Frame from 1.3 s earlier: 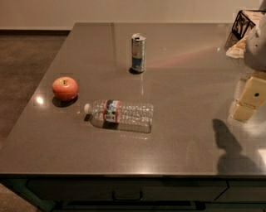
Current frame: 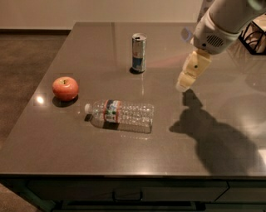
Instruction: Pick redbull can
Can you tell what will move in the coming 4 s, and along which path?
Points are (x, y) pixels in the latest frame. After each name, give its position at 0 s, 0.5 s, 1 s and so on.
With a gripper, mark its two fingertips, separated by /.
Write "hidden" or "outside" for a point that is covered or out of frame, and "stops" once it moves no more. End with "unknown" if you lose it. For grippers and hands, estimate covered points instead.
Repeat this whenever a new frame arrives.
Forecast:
Red Bull can: (139, 53) (139, 53) (139, 53) (139, 53) (139, 53) (139, 53) (139, 53) (139, 50) (140, 44)
robot gripper: (180, 89)/(199, 51) (159, 78)/(183, 45) (143, 71)/(171, 42) (132, 66)/(163, 40) (127, 61)/(158, 40) (124, 57)/(153, 39) (128, 53)/(147, 41) (131, 47)/(145, 40) (133, 41)/(145, 35)

